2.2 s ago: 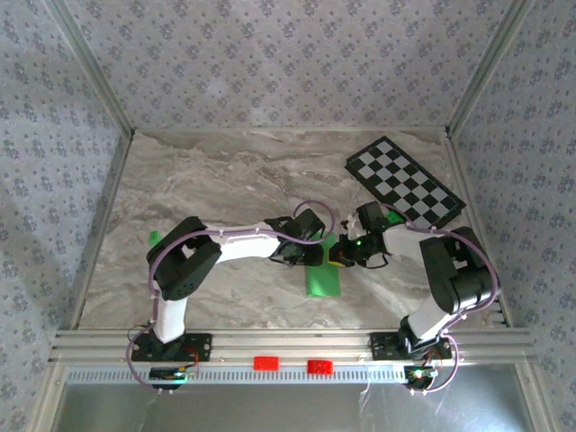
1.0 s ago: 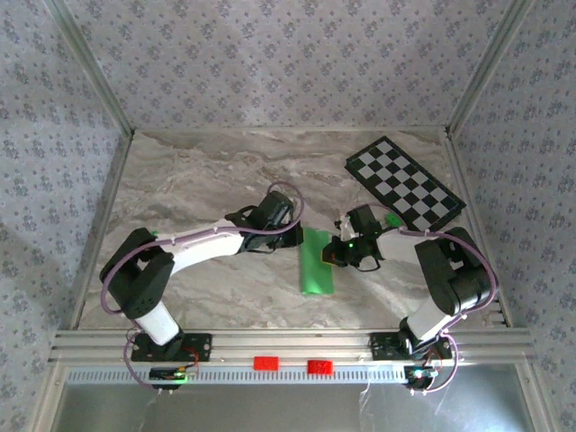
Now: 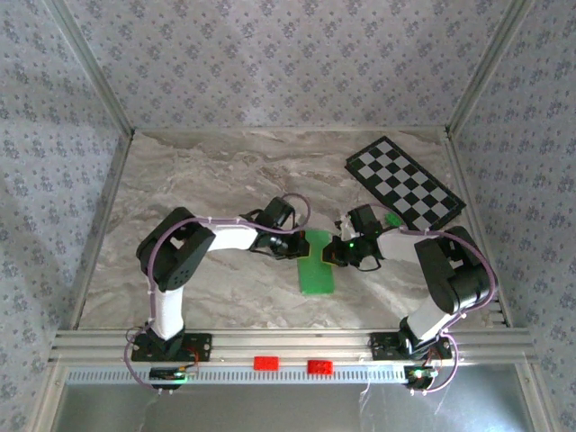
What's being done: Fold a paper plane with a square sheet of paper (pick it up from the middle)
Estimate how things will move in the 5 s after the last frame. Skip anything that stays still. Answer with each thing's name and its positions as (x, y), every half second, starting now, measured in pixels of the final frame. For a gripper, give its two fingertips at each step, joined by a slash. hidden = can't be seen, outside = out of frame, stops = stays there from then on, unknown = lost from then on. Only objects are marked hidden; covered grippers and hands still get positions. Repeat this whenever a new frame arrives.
robot's left gripper: (308, 254)/(308, 254) (305, 250)/(305, 250) (301, 246)/(301, 246) (307, 230)/(307, 230) (302, 236)/(302, 236) (292, 224)/(292, 224) (310, 239)/(310, 239) (307, 258)/(307, 258) (308, 257)/(308, 257) (303, 266)/(303, 266) (309, 269)/(309, 269)

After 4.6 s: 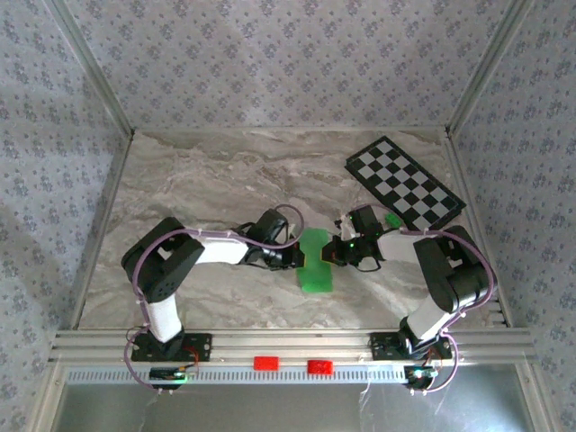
robot's left gripper: (304, 264)/(304, 264) (305, 273)/(305, 273) (306, 271)/(306, 271) (306, 278)/(306, 278) (308, 281)/(308, 281) (301, 286)/(301, 286) (310, 276)/(310, 276) (300, 294)/(300, 294) (299, 269)/(299, 269) (304, 270)/(304, 270) (306, 247)/(306, 247)

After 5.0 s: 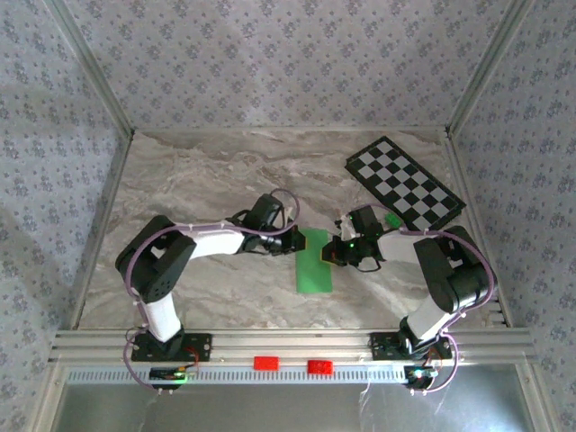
robot's left gripper: (306, 247)/(306, 247) (303, 250)/(303, 249) (306, 231)/(307, 231) (303, 232)/(304, 232) (302, 220)/(304, 220) (303, 226)/(305, 226) (309, 230)/(311, 229) (311, 235)/(313, 235) stops
robot's right gripper: (322, 260)/(322, 260) (322, 260)/(322, 260) (322, 260)/(322, 260) (322, 259)/(322, 259) (332, 243)/(337, 244) (356, 256)/(365, 262) (343, 272)/(352, 279) (333, 278)/(344, 286) (328, 278)/(338, 286) (326, 258)/(332, 264) (328, 262)/(332, 267)

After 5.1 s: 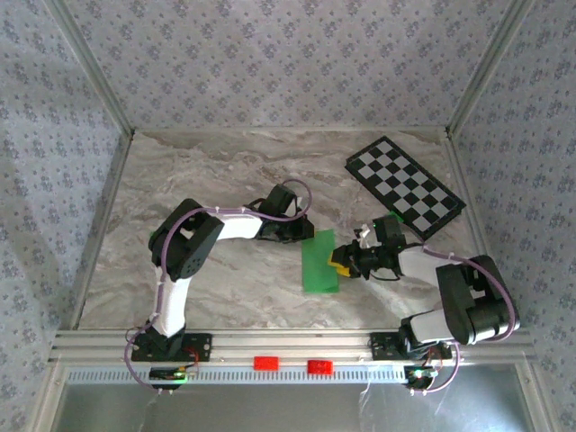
green paper sheet: (320, 261) (318, 260) (315, 256) (312, 256) (311, 256) (311, 254) (311, 251) (313, 249) (314, 248) stops
robot's left gripper: (312, 236)/(314, 235) (312, 235)/(316, 234) (297, 226)/(303, 226) (291, 233)/(297, 233) (292, 230)/(296, 230) (290, 231)/(294, 231) (289, 241)/(295, 243) (319, 268)/(330, 283) (314, 260)/(325, 277) (317, 263)/(323, 273) (319, 264)/(322, 269)
robot's right gripper: (328, 262)/(332, 267) (330, 265)/(330, 265) (323, 259)/(325, 261) (320, 256)/(322, 257) (322, 258)/(322, 258) (320, 251)/(320, 251) (321, 252)/(321, 252) (323, 250)/(323, 250) stops

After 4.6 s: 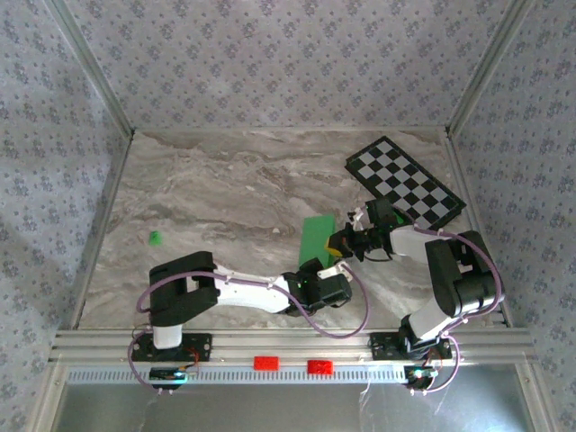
green paper sheet: (316, 247) (317, 245) (318, 244) (322, 246) (331, 255) stops
robot's left gripper: (317, 263)/(323, 273) (320, 265)/(322, 268) (321, 266)/(321, 266) (323, 260)/(323, 260) (335, 255)/(335, 255) (335, 256)/(335, 256) (328, 257)/(328, 257) (319, 256)/(319, 256) stops
robot's right gripper: (325, 248)/(325, 248) (326, 248)/(326, 248) (330, 242)/(336, 250) (352, 246)/(359, 253) (347, 255)/(347, 255) (339, 260)/(339, 260) (341, 264)/(341, 264) stops

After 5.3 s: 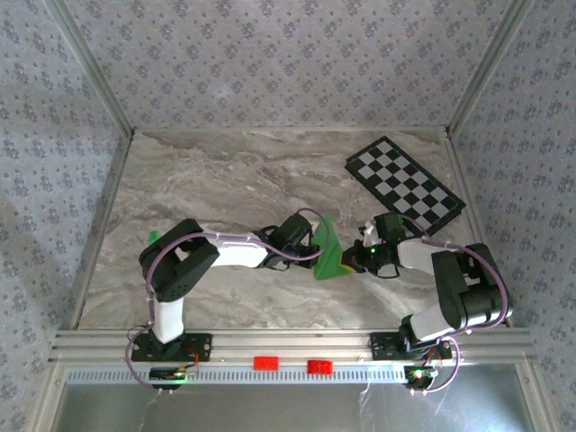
robot's right gripper: (340, 264)/(340, 264) (337, 259)/(337, 259) (326, 249)/(326, 249) (323, 251)/(323, 251) (329, 254)/(329, 254) (334, 250)/(334, 250) (341, 247)/(341, 247) (349, 241)/(349, 241) (332, 250)/(332, 250) (335, 255)/(335, 255) (332, 245)/(332, 245)

